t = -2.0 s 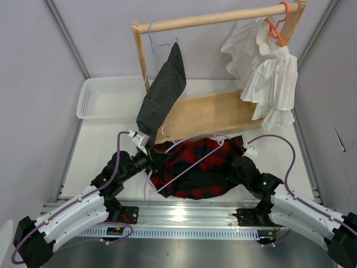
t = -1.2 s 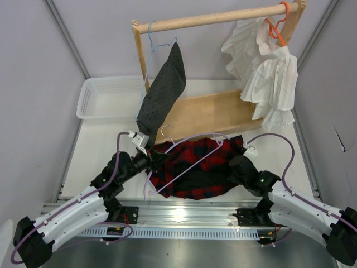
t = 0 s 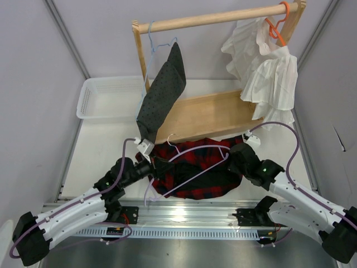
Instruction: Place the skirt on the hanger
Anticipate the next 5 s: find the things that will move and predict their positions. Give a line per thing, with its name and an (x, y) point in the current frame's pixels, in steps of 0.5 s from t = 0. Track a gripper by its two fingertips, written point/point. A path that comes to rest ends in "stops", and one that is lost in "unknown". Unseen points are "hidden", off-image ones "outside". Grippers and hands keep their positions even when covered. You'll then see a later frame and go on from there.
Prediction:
lilac plastic hanger: (187, 166) (188, 170) (189, 171) (190, 171) (190, 171) (191, 171) (191, 170) (194, 169) (197, 163) (201, 166) (204, 167)
robot's left gripper: (173, 162)/(174, 163) (174, 166)/(174, 167) (175, 168)/(176, 169) (176, 168)/(177, 169) (177, 168)/(178, 169) (178, 167)/(178, 168) (178, 167)/(179, 168) (182, 163)/(183, 164) (186, 157)/(187, 157) (193, 158)/(194, 159) (196, 160)/(197, 161)
robot's right gripper: (230, 163)/(230, 163) (231, 159)/(231, 159) (231, 158)/(231, 158) (229, 159)/(229, 159) (229, 159)/(230, 159) (227, 157)/(232, 158) (228, 157)/(234, 159) (232, 155)/(239, 157) (225, 157)/(232, 158) (214, 148)/(220, 149) (210, 147)/(217, 148)

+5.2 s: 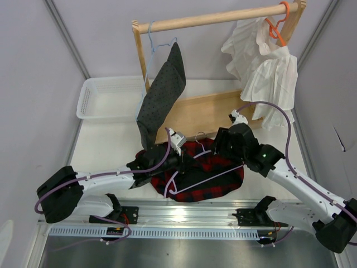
lilac plastic hanger: (205, 167) (205, 167) (206, 167) (205, 167) (206, 168) (206, 167) (208, 166) (209, 165) (211, 164) (213, 163) (215, 159)
robot's left gripper: (197, 159)/(198, 160) (197, 160)/(198, 161) (197, 160)/(198, 161) (197, 160)/(198, 161) (198, 159)/(199, 160) (198, 160)/(199, 161) (192, 154)/(196, 158) (170, 150)/(177, 153) (168, 164)/(175, 167) (165, 167)/(173, 169) (160, 179)/(166, 179)
robot's right gripper: (210, 146)/(218, 147) (202, 145)/(210, 144) (206, 146)/(211, 145) (199, 150)/(205, 148) (202, 149)/(205, 148) (204, 149)/(204, 149) (206, 148)/(206, 148) (209, 147)/(209, 147) (211, 145)/(211, 145) (213, 145)/(213, 145) (216, 143)/(216, 143)

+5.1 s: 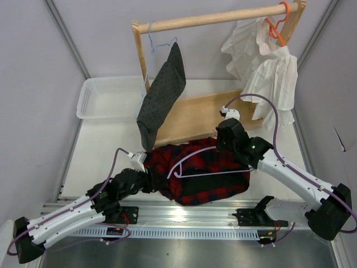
robot's left gripper: (161, 182)/(166, 182) (169, 183)/(174, 185) (173, 187)/(179, 191) (177, 185)/(184, 189) (173, 186)/(173, 186) (164, 176)/(164, 176) (168, 175)/(168, 175) (168, 173)/(168, 173) (167, 174)/(167, 174) (168, 175)/(168, 175) (169, 178)/(169, 178)

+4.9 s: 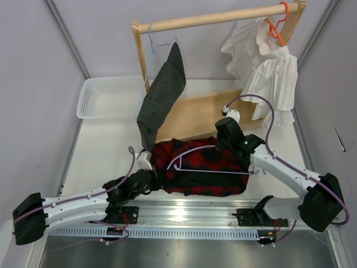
robot's left gripper: (168, 178)/(168, 178) (169, 175)/(171, 176) (170, 170)/(174, 171) (176, 171)/(181, 173) (177, 172)/(181, 174) (177, 172)/(180, 174) (178, 172)/(178, 172) (175, 171)/(175, 171) (172, 169)/(172, 169) (172, 167)/(172, 167) (172, 165)/(172, 165)

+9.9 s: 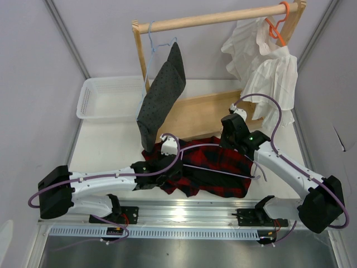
lilac plastic hanger: (218, 157) (218, 158) (218, 158) (218, 159) (217, 160) (217, 160) (217, 160) (216, 162) (213, 163) (211, 163) (210, 162)
robot's left gripper: (173, 159)/(173, 159) (172, 158)/(172, 158) (174, 160)/(174, 160) (172, 161)/(174, 161) (174, 162)/(174, 162) (174, 159)/(174, 159) (173, 161)/(173, 161) (171, 161)/(171, 161) (168, 161)/(168, 161) (169, 158)/(169, 158) (164, 158)/(164, 158)
robot's right gripper: (222, 141)/(222, 141) (221, 142)/(221, 142) (222, 142)/(222, 142) (222, 143)/(222, 143) (221, 144)/(221, 144) (221, 144)/(221, 144) (221, 144)/(221, 144) (219, 146)/(219, 146) (213, 147)/(213, 147) (211, 148)/(211, 148) (215, 145)/(215, 145)

